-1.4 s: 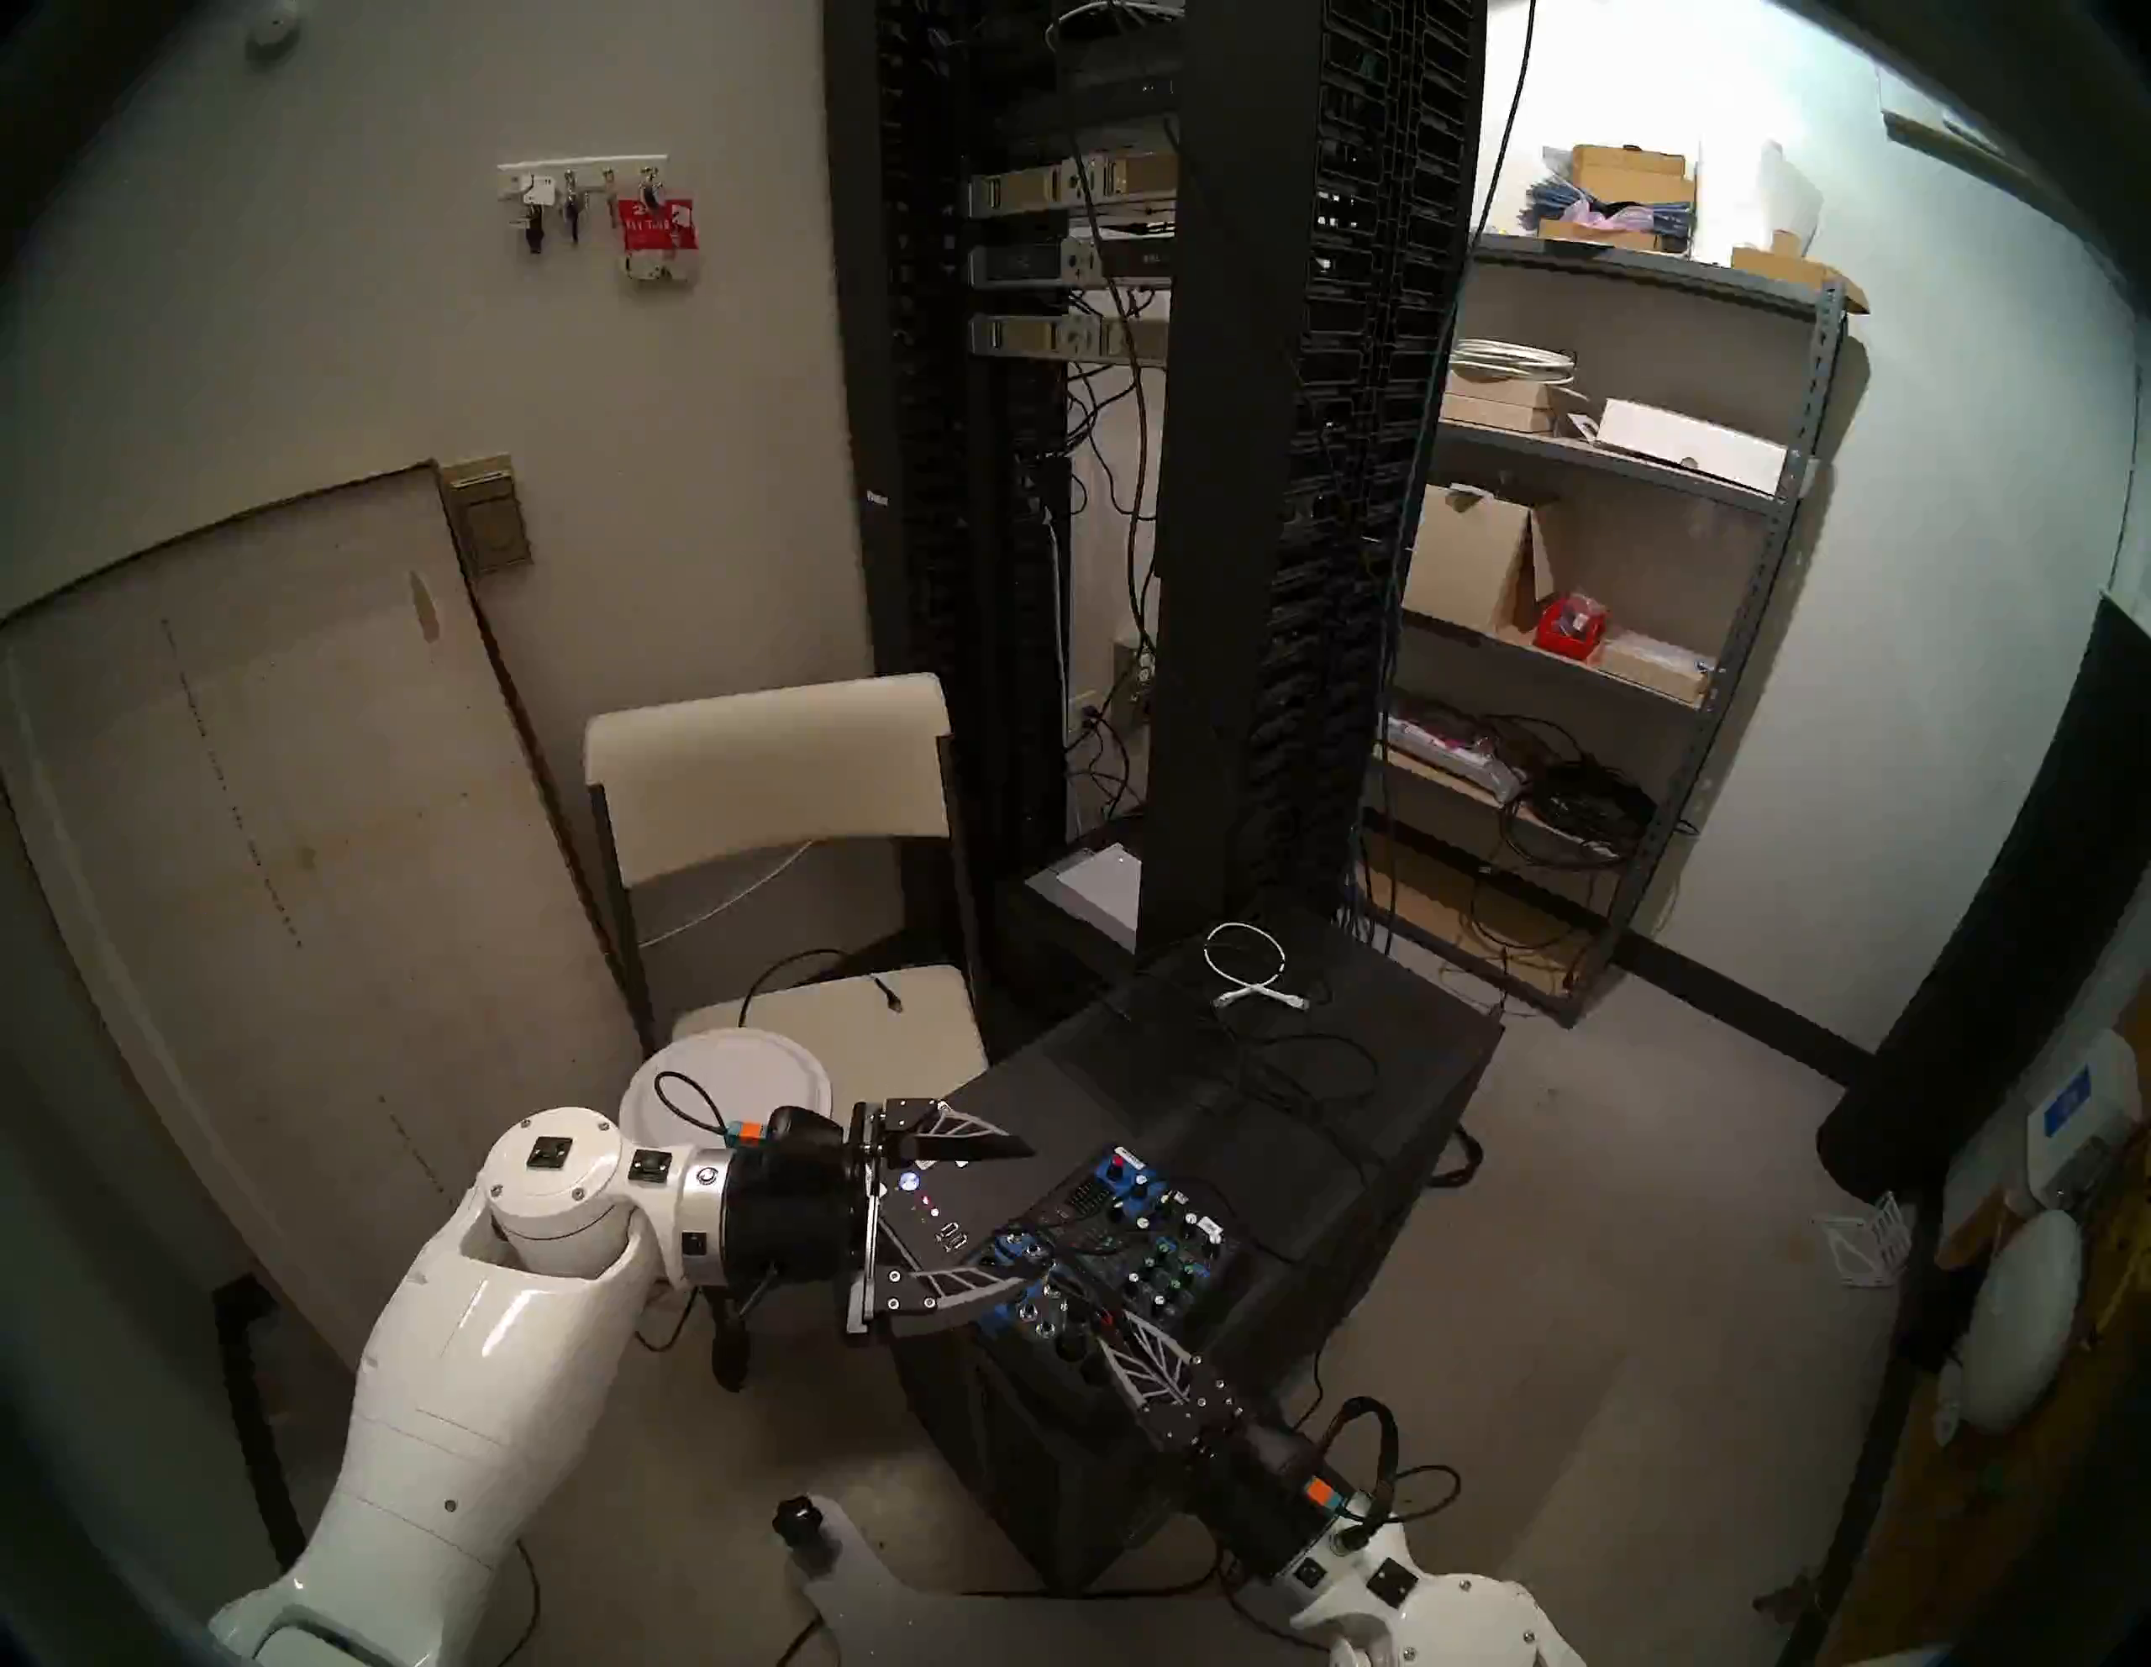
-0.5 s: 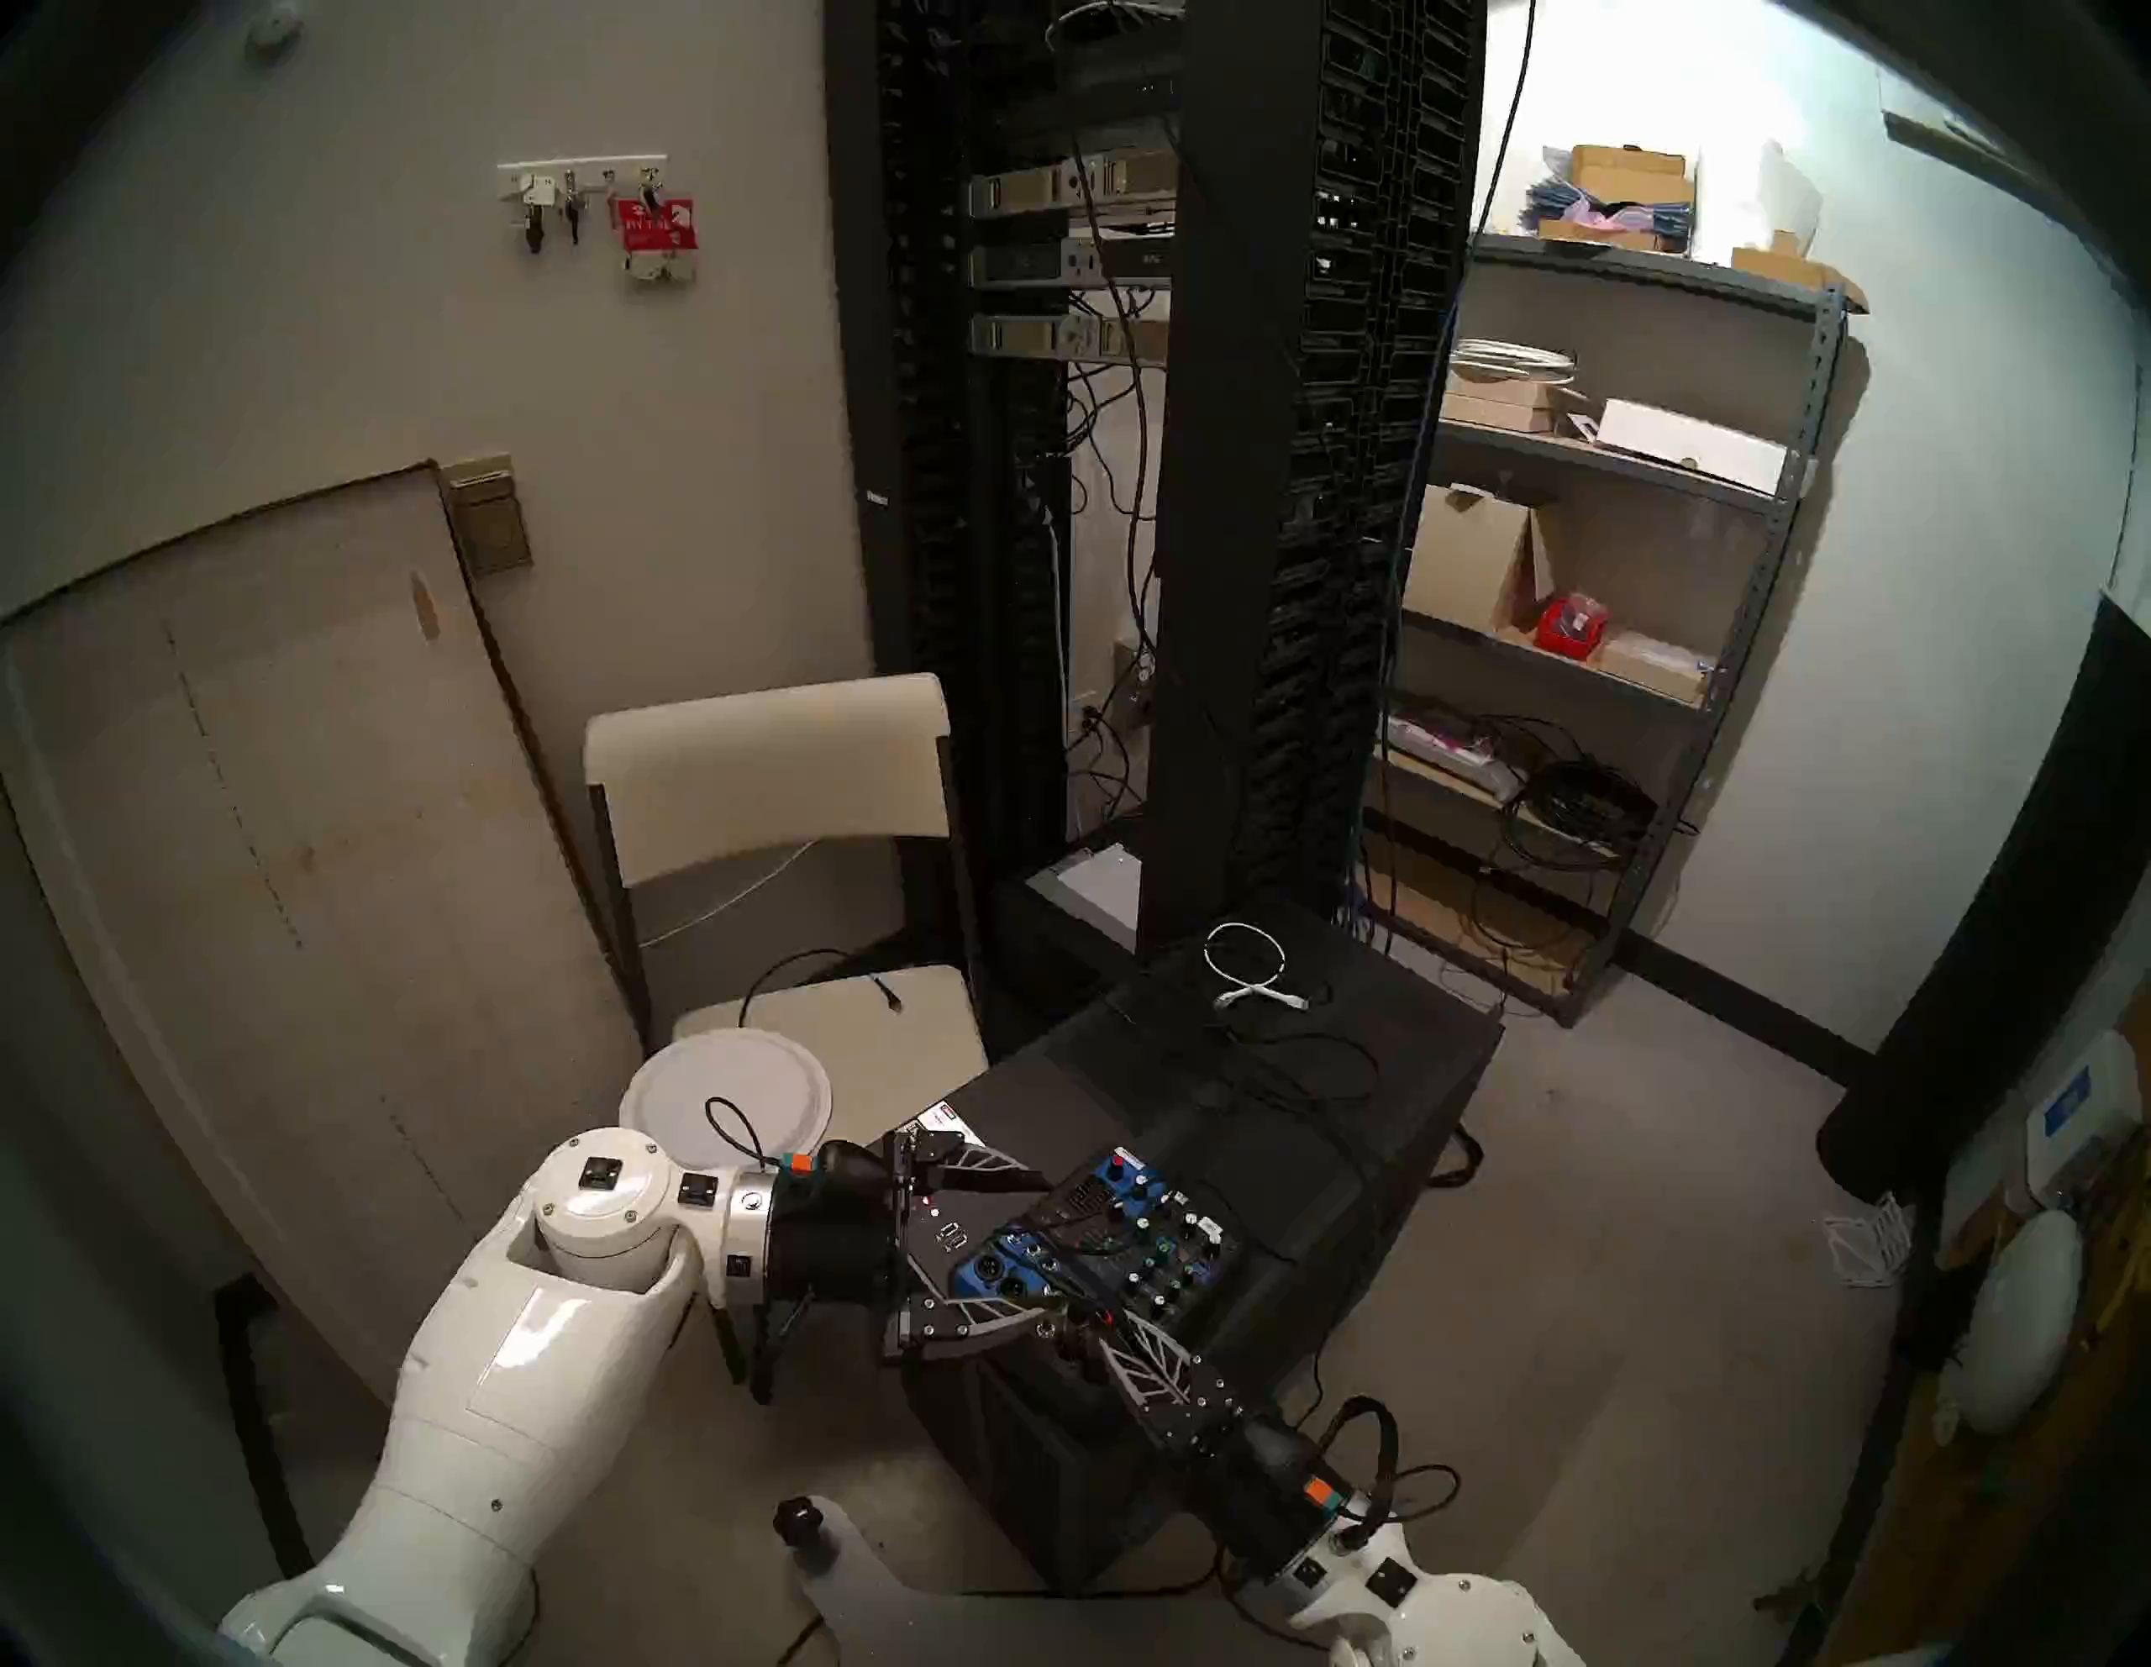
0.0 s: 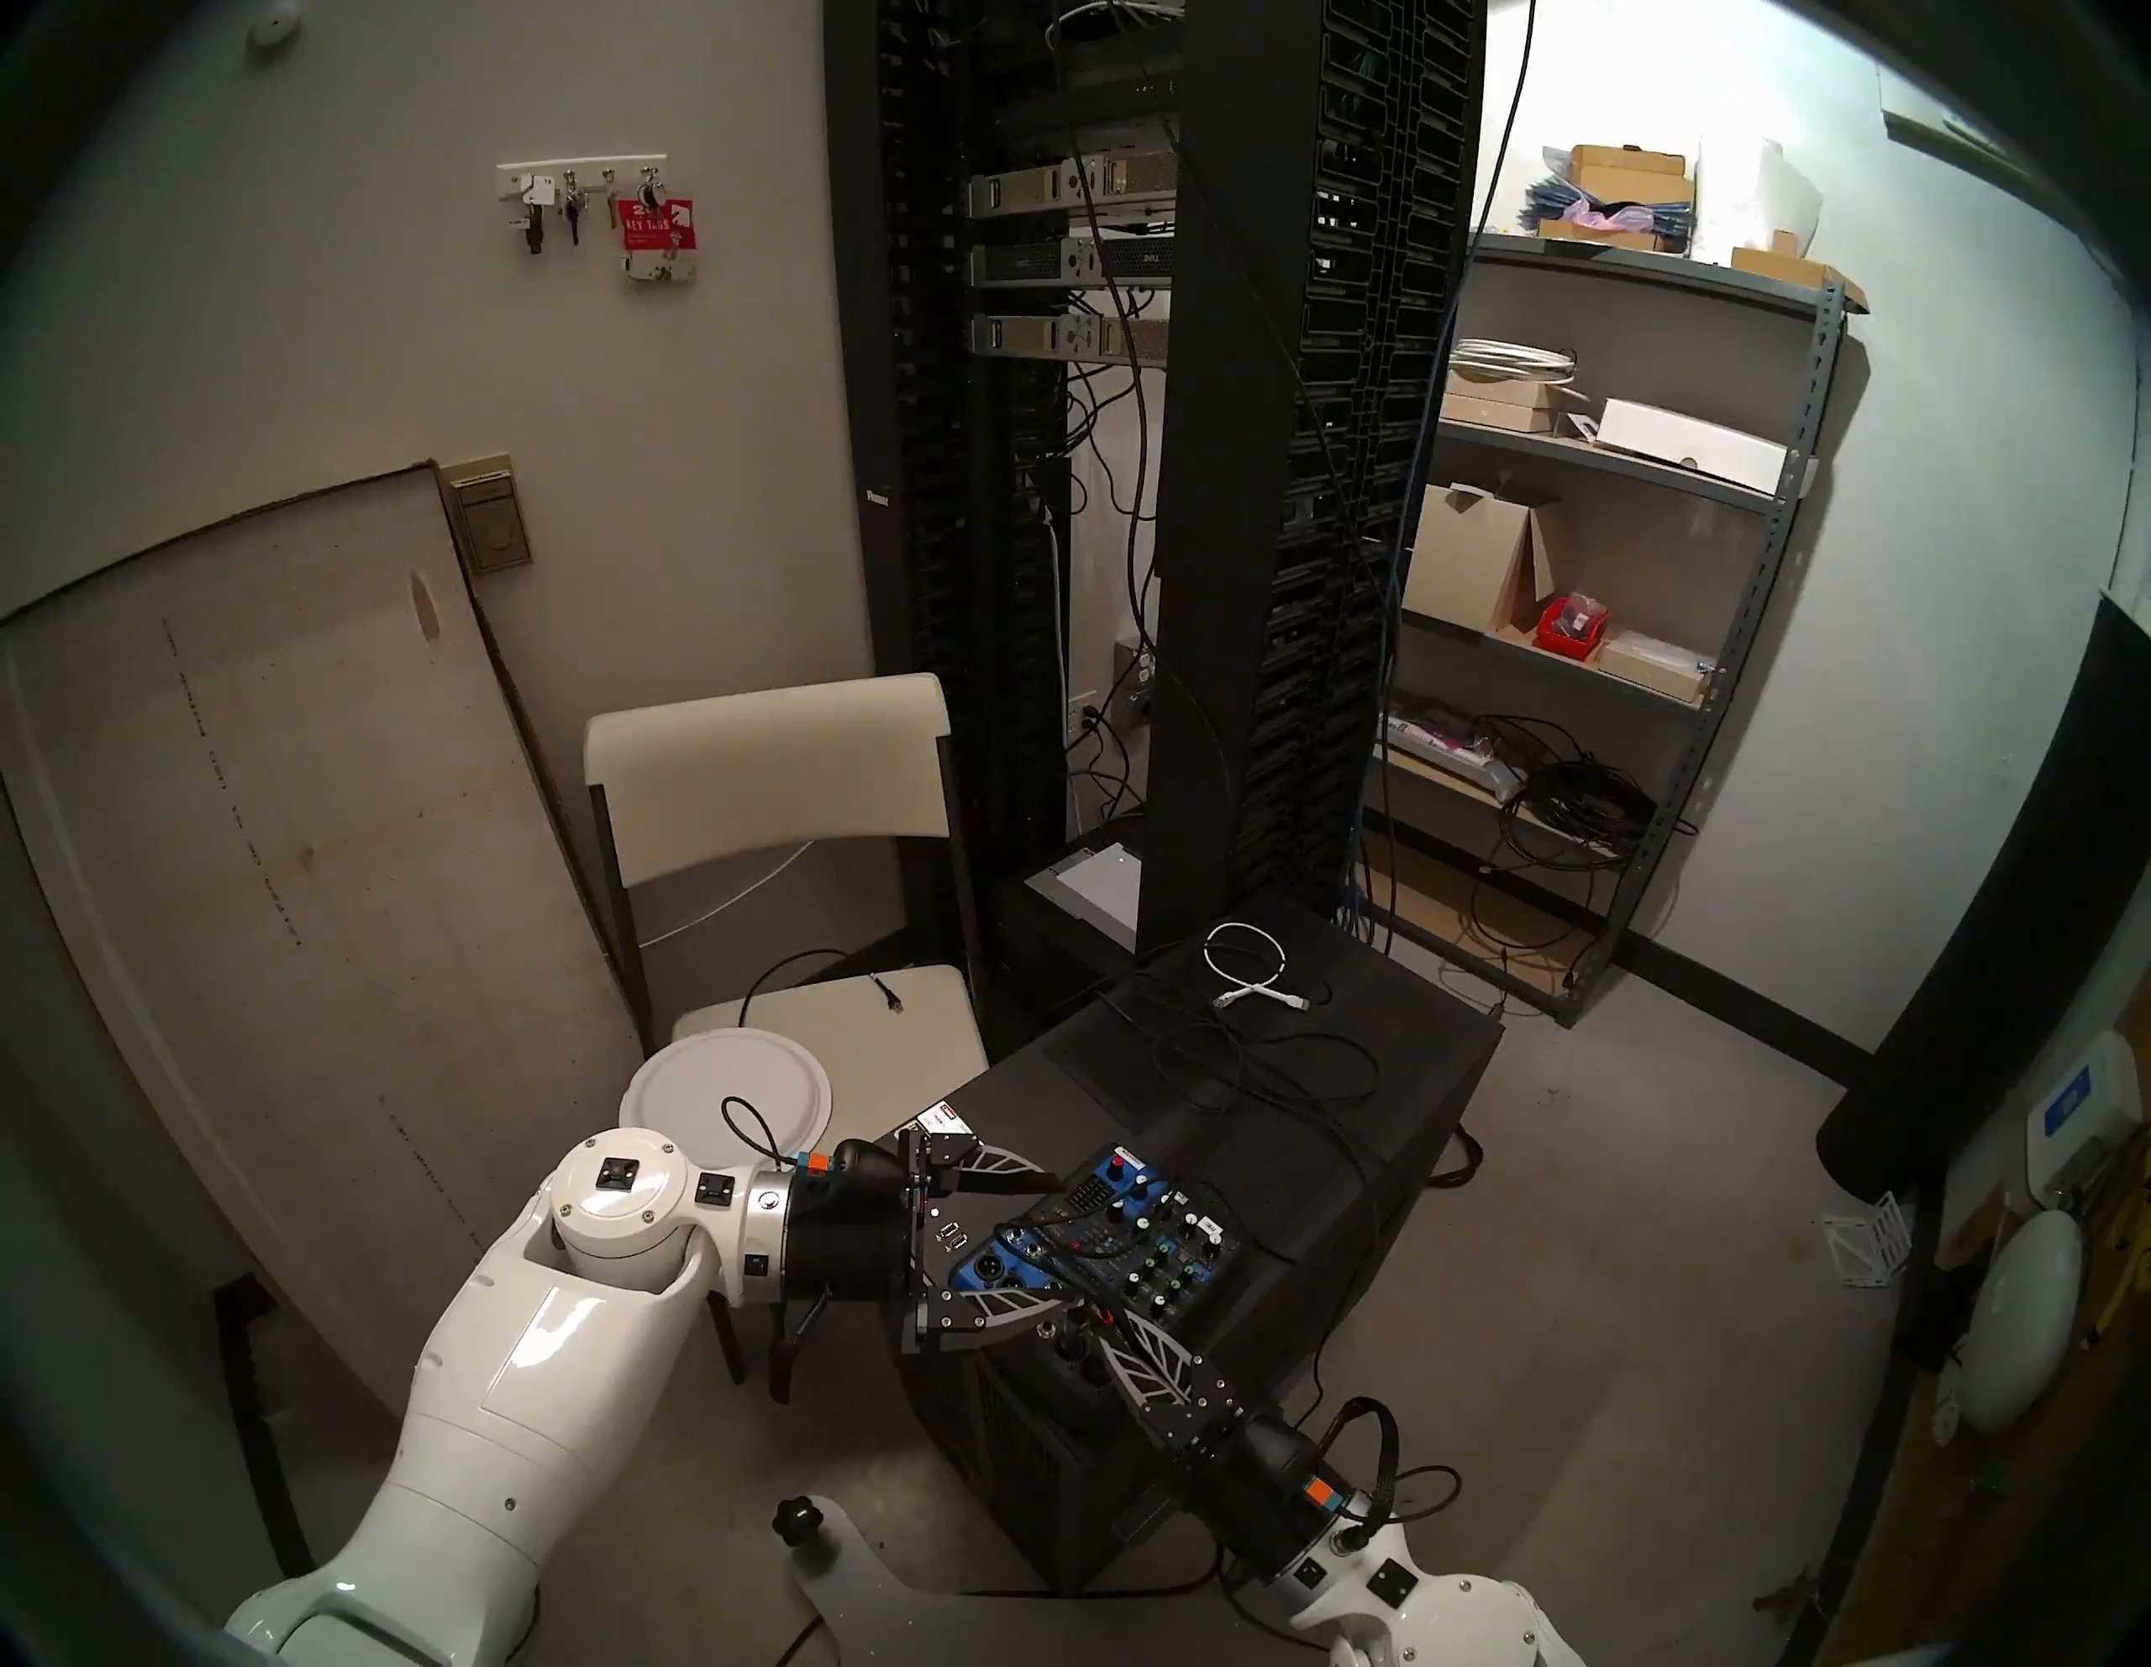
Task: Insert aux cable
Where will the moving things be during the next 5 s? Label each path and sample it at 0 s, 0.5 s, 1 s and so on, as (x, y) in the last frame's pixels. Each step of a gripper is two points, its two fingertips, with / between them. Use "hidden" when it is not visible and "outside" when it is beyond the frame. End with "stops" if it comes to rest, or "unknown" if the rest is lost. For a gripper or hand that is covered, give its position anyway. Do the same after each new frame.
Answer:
robot's left gripper: (1062, 1182)/(1075, 1286) (1063, 1203)/(1072, 1279) (1061, 1225)/(1064, 1262) (1068, 1234)/(1070, 1251) stops
robot's right gripper: (1102, 1311)/(1099, 1314) (1102, 1312)/(1098, 1315) (1102, 1311)/(1098, 1314) (1102, 1311)/(1099, 1314) (1105, 1309)/(1096, 1317) (1116, 1308)/(1091, 1331) (1118, 1303)/(1089, 1328) (1124, 1281)/(1065, 1333) (1116, 1279)/(1079, 1310) (1115, 1274)/(1079, 1305) (1124, 1261)/(1089, 1288)

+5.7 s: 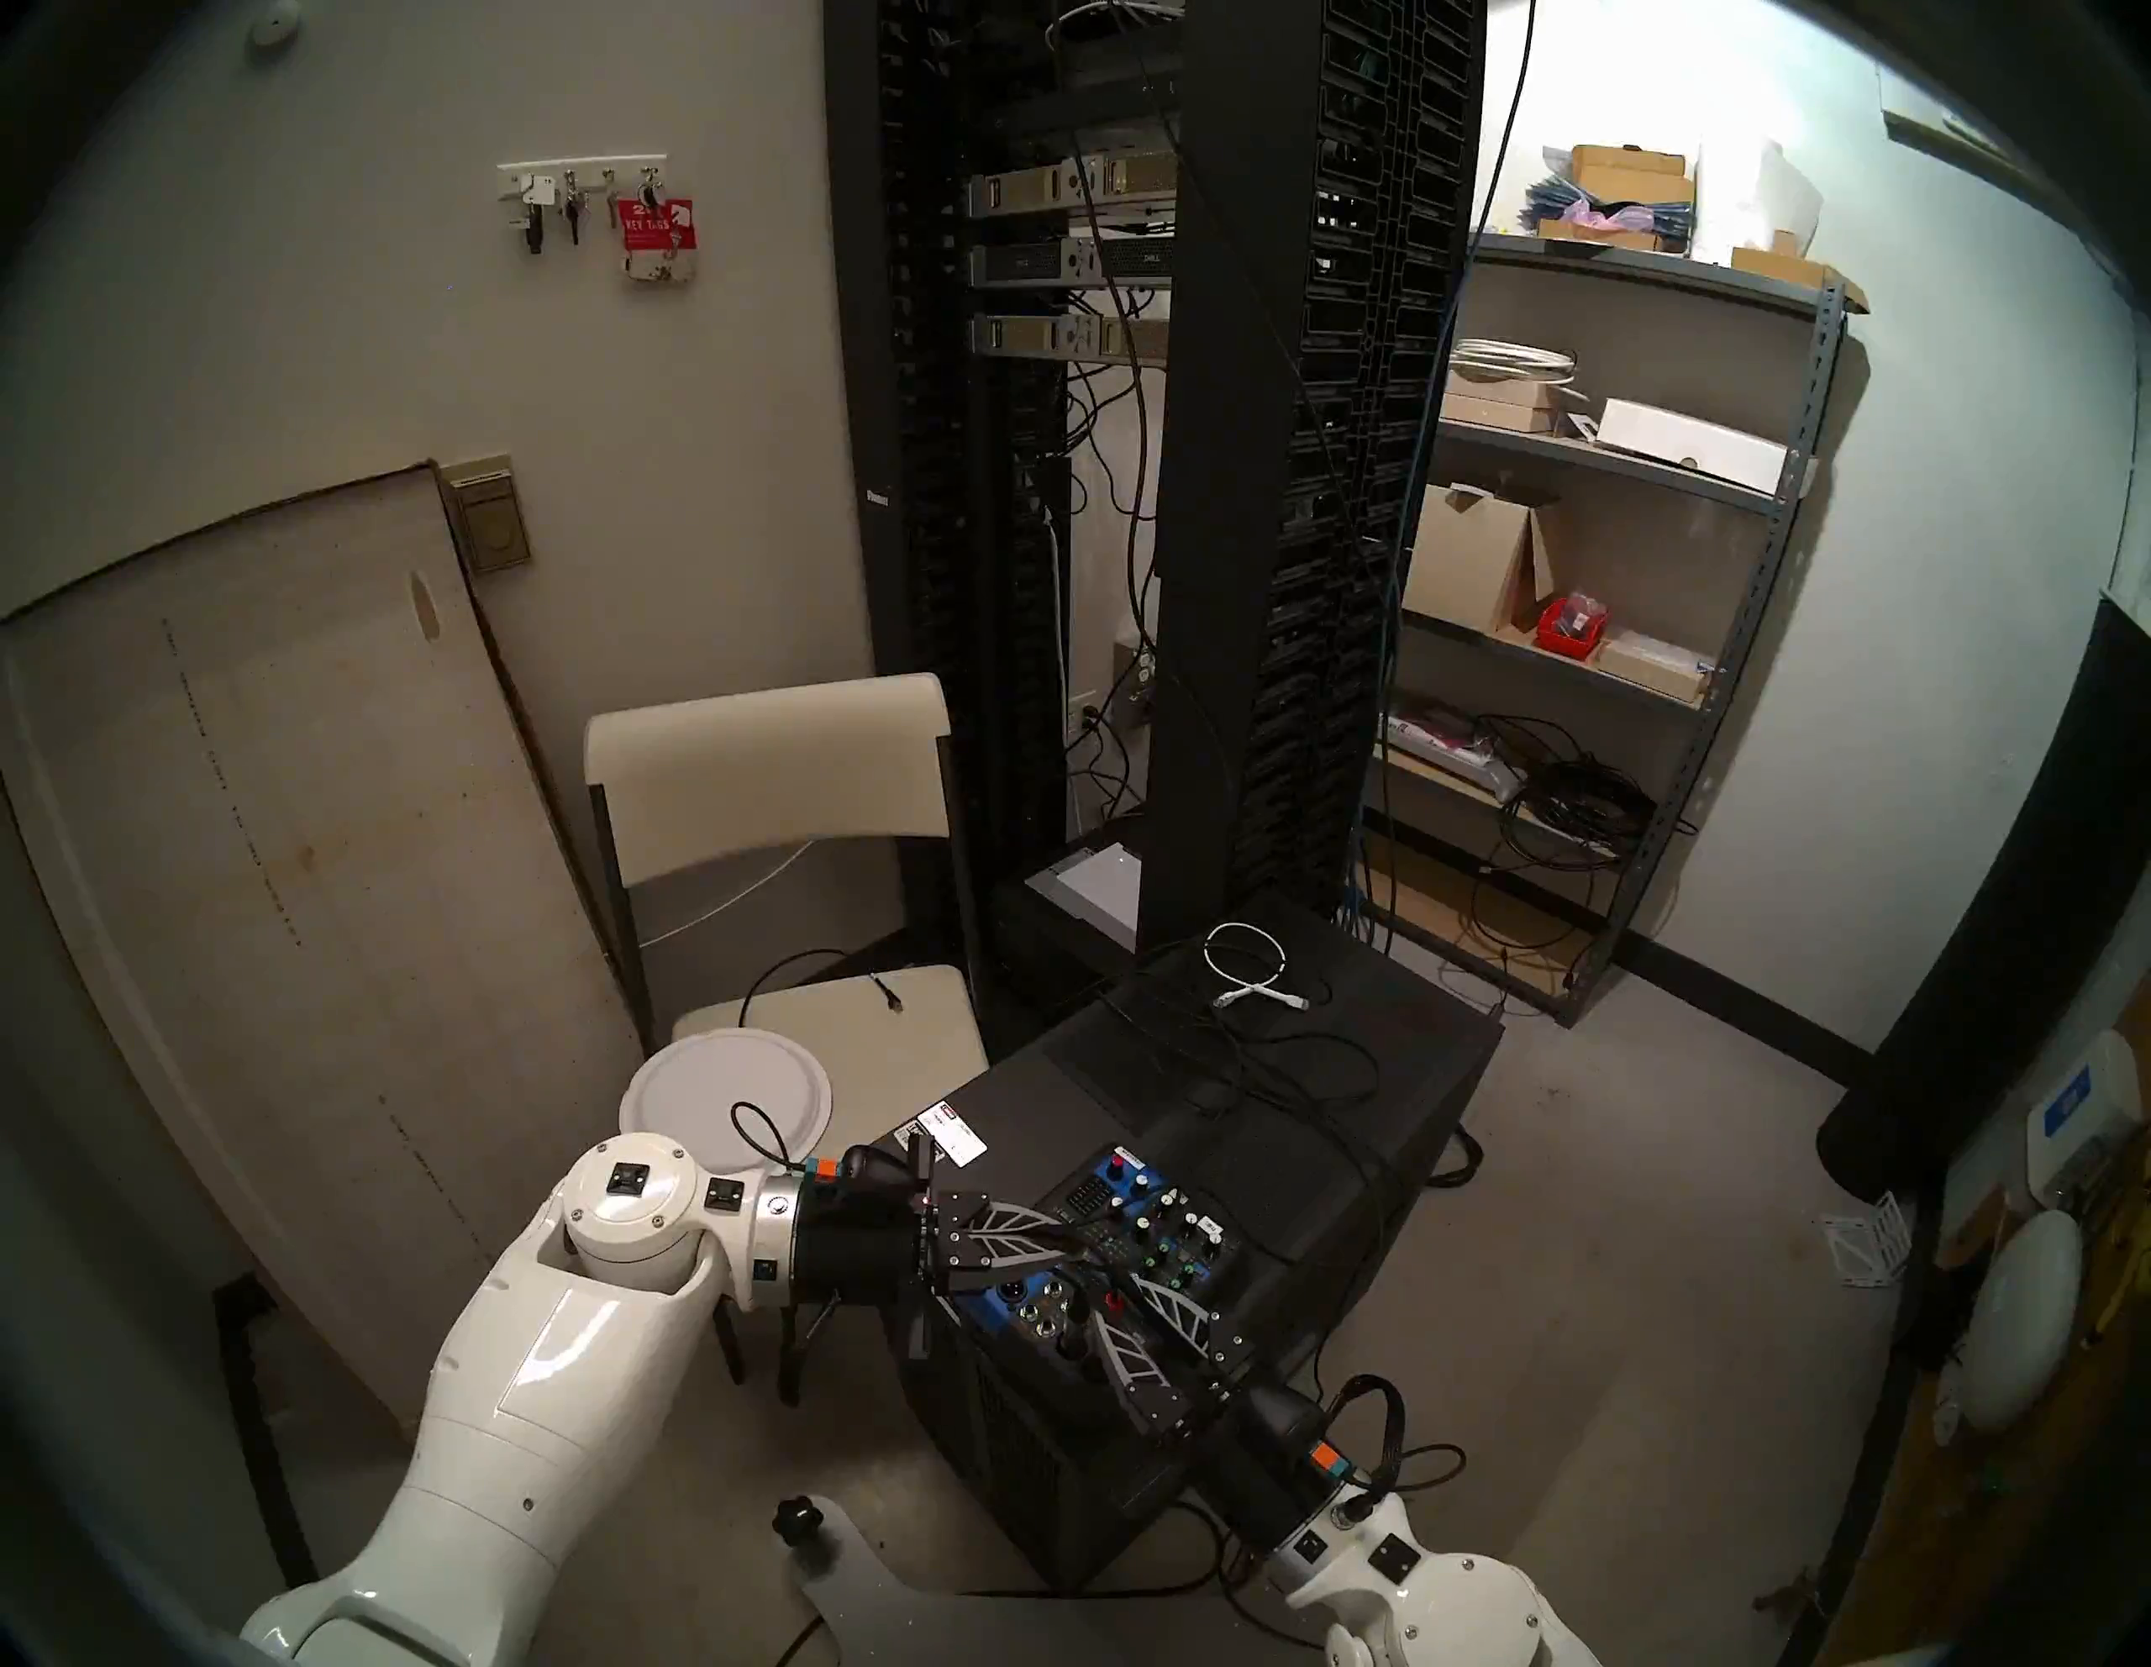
robot's right gripper: (1120, 1267)/(1086, 1294) (1104, 1277)/(1101, 1280) (1106, 1285)/(1102, 1287) (1108, 1298)/(1105, 1301) (1103, 1308)/(1099, 1311) stops

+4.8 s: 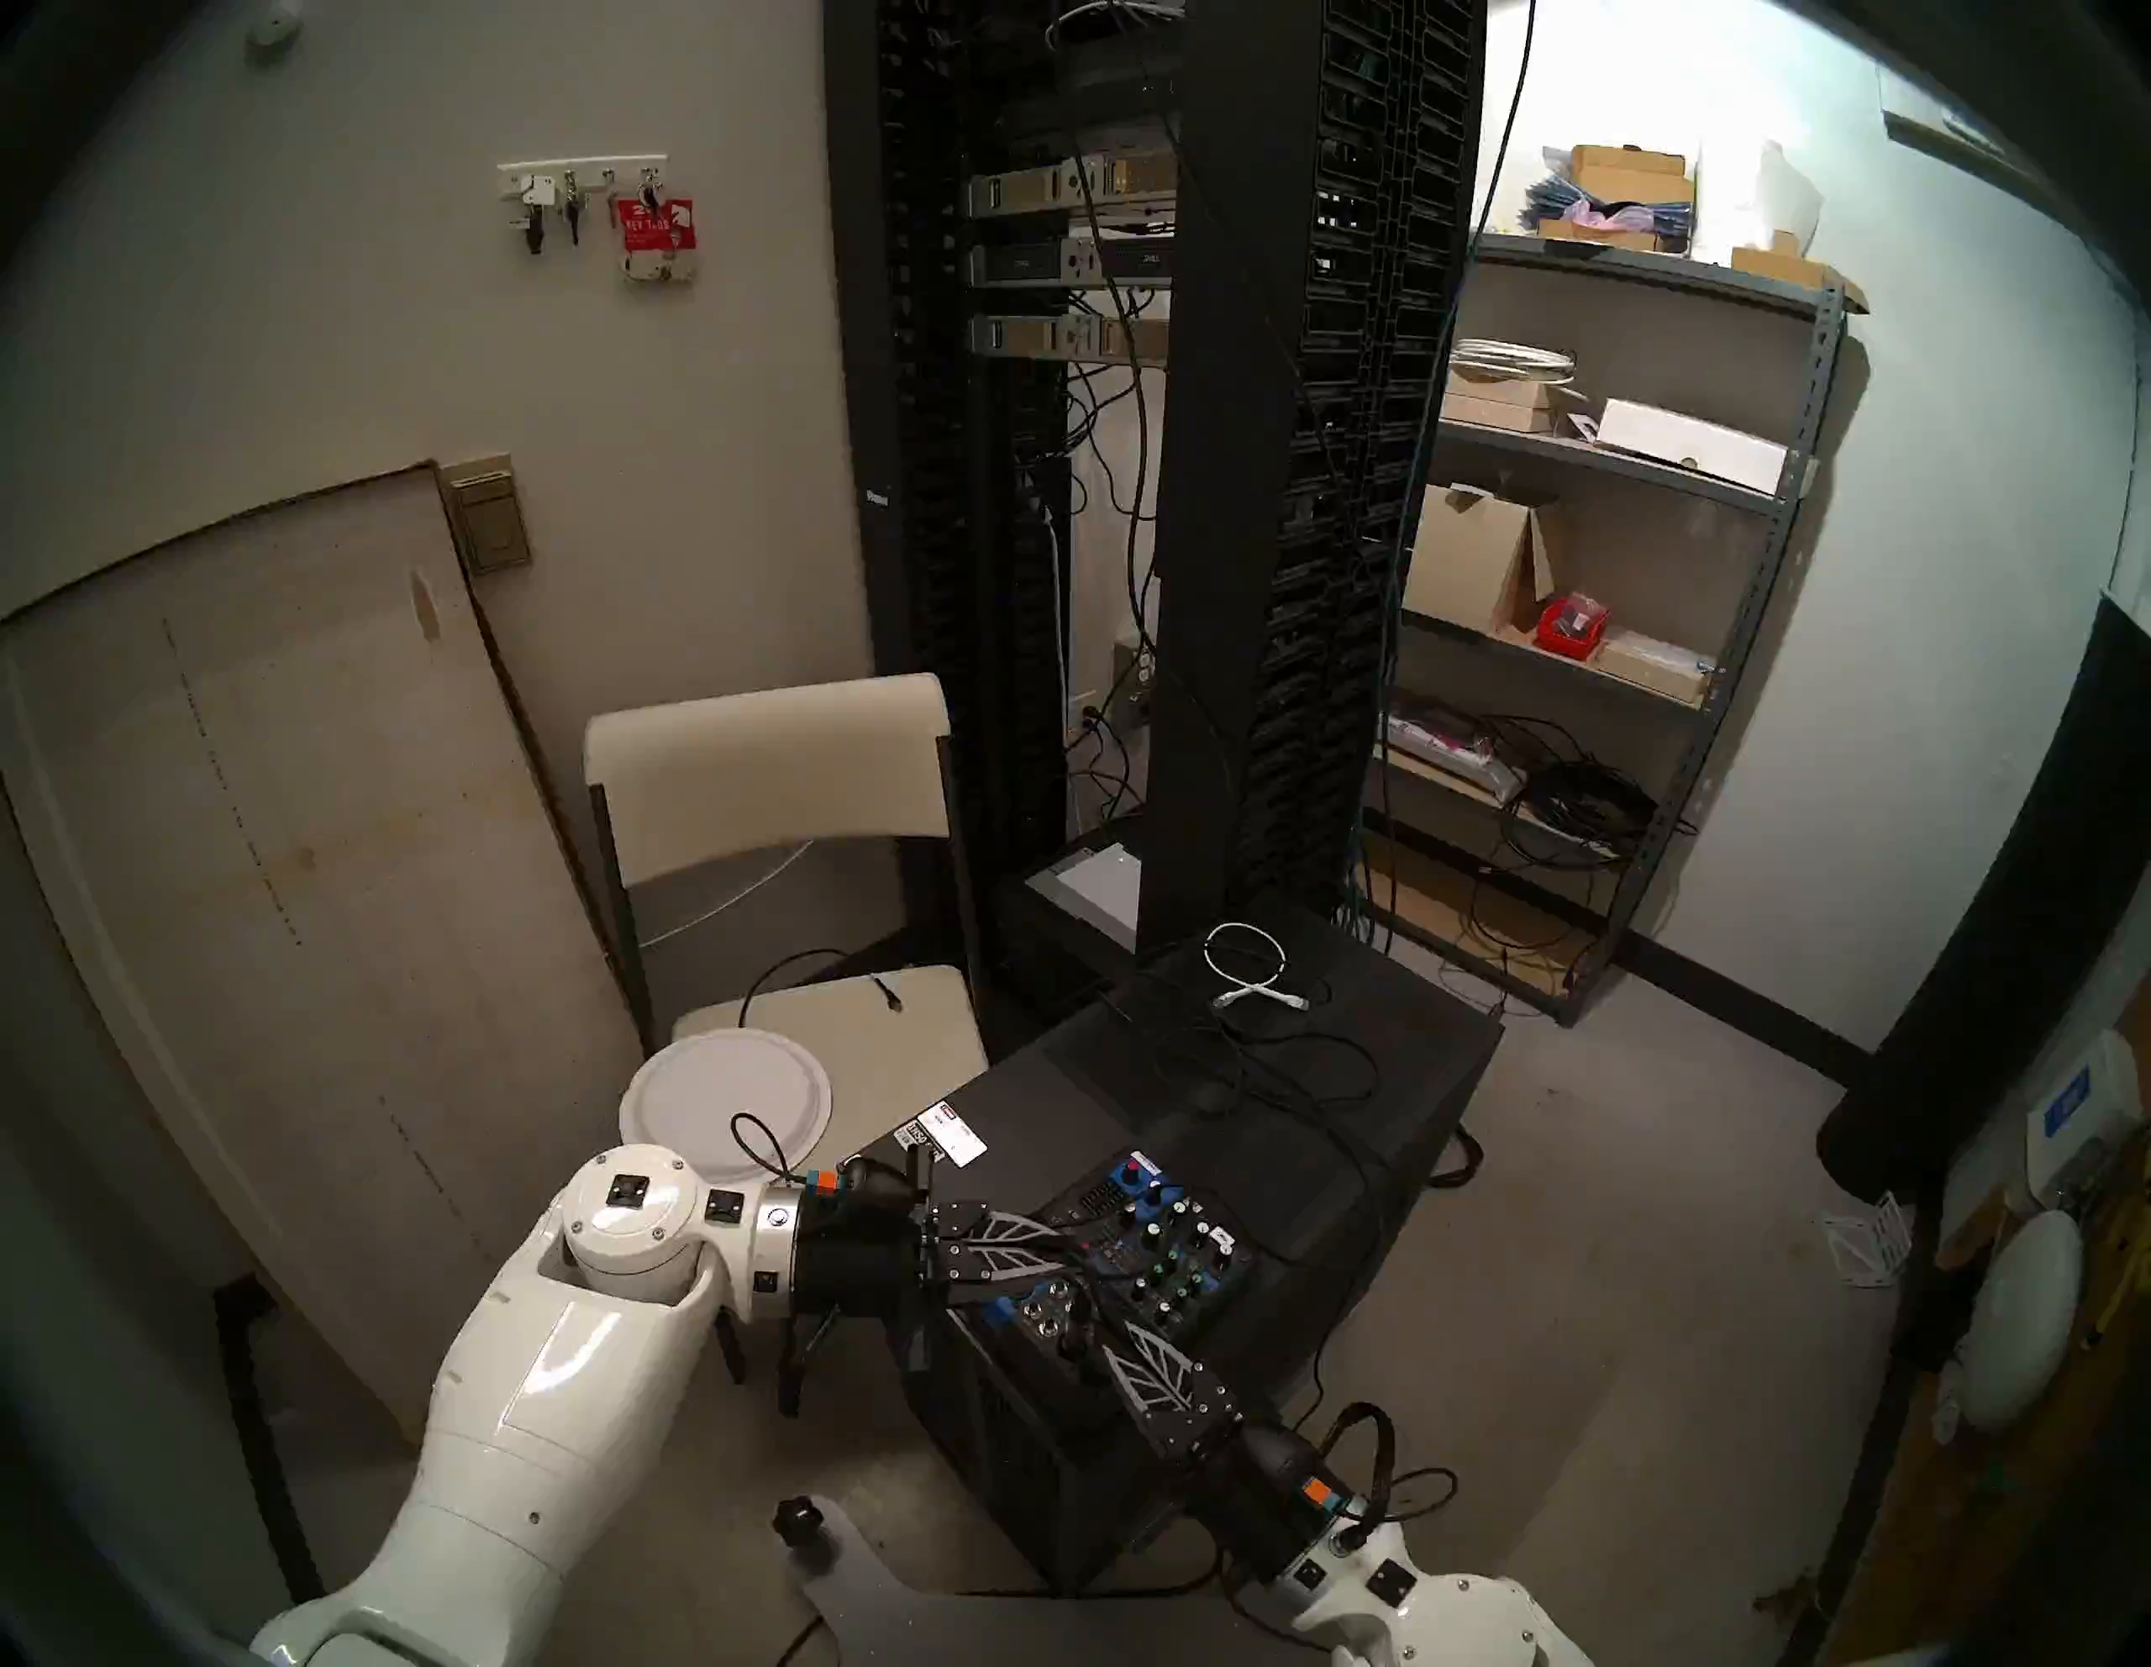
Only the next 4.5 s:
robot's left gripper: (1075, 1245)/(1076, 1249) (1073, 1238)/(1075, 1259) (1066, 1221)/(1071, 1281) (1048, 1218)/(1054, 1305) (1015, 1158)/(1029, 1244) (965, 1048)/(999, 1131) (968, 1014)/(1013, 1094) (957, 996)/(1008, 1074) stops
robot's right gripper: (1104, 1321)/(1101, 1324) (1113, 1316)/(1094, 1334) (1114, 1317)/(1088, 1340) (1126, 1313)/(1082, 1351) (1191, 1258)/(1113, 1316) (1279, 1193)/(1194, 1241) (1345, 1158)/(1256, 1193) stops

